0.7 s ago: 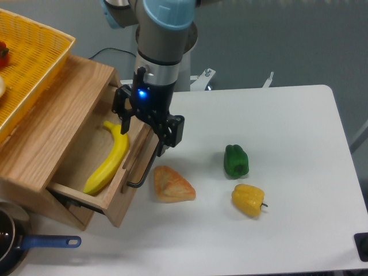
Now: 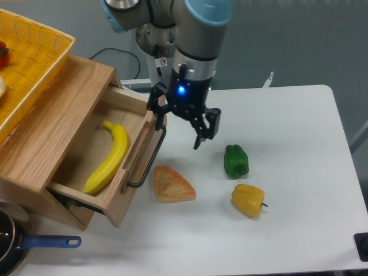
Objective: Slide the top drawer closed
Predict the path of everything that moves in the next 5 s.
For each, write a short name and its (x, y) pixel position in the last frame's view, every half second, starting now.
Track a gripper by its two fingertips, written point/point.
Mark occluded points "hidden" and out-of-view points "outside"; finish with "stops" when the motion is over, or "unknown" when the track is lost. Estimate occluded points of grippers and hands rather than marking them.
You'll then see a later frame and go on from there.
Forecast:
wooden drawer with black handle: (112, 155) (112, 155) (112, 155) (112, 155) (112, 155) (112, 155) (112, 155) (112, 155) (110, 155) (103, 152) (92, 148)
yellow banana: (111, 158) (111, 158) (111, 158) (111, 158) (111, 158) (111, 158) (111, 158) (111, 158) (109, 157) (101, 155) (91, 152)
gripper: (194, 146)/(160, 129) (225, 141)/(189, 127) (250, 133)/(214, 124) (245, 139)/(216, 132) (217, 146)/(211, 144) (198, 151)/(194, 150) (200, 154)/(185, 149) (202, 155)/(182, 149) (188, 158)/(176, 153) (184, 158)/(172, 153) (170, 159)/(155, 152)

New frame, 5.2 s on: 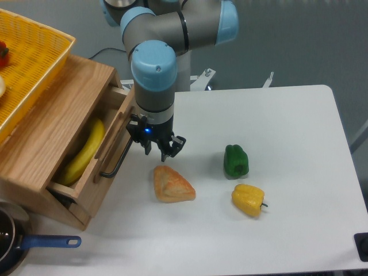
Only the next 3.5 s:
wooden drawer with black handle: (87, 147) (81, 144) (74, 142) (69, 140) (67, 139) stops
gripper: (164, 158)/(148, 151) (159, 158)/(143, 151) (152, 158)/(135, 150) (148, 158)/(129, 149) (148, 158)/(128, 148) (154, 159)/(132, 149) (183, 160)/(151, 147) (227, 155)/(195, 141)

